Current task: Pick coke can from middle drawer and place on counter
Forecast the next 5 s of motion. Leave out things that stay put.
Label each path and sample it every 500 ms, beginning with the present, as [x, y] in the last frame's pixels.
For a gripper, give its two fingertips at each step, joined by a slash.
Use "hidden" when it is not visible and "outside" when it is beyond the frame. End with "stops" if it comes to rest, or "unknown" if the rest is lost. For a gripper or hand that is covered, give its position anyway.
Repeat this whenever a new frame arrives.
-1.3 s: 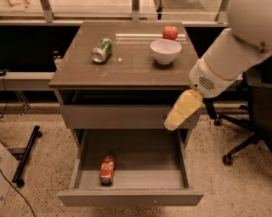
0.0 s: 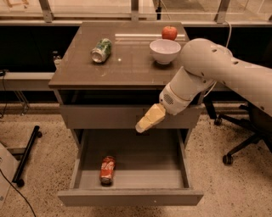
robot gripper with yellow fingers: [139, 130]/[173, 113] [128, 135]/[166, 122] [118, 139]/[159, 132] [105, 149]/[149, 145] [96, 156]/[140, 156] [92, 159]/[135, 161] [92, 159]/[134, 163] [92, 157]/[132, 165] [92, 160]/[130, 170] [93, 163]/[127, 174] [99, 166]/[123, 173]

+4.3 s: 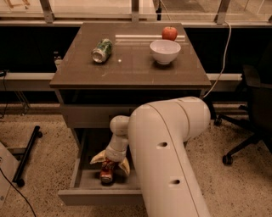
red coke can: [108, 170] [110, 169] [112, 168] [113, 164] [117, 161] [131, 150] [144, 139] [160, 118] [169, 96] [172, 83] [164, 80]
robot gripper with yellow fingers: [91, 163]/[128, 174] [97, 165]/[124, 174] [103, 167]/[120, 173] [104, 163]/[121, 169] [108, 160]/[125, 167] [121, 151]/[139, 155] [134, 142]/[152, 144] [148, 121]/[166, 122] [157, 100]/[176, 101] [159, 86]/[178, 88] [151, 84]/[169, 84]

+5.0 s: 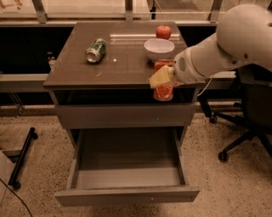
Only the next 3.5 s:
red coke can: [164, 80] [148, 69] [136, 62] [125, 57] [120, 55] [118, 55] stops
robot gripper with yellow fingers: [151, 84]/[169, 84] [136, 73]/[153, 71] [124, 66]/[140, 63] [114, 60]/[130, 57] [109, 58]/[123, 54] [107, 59]/[121, 53] stops

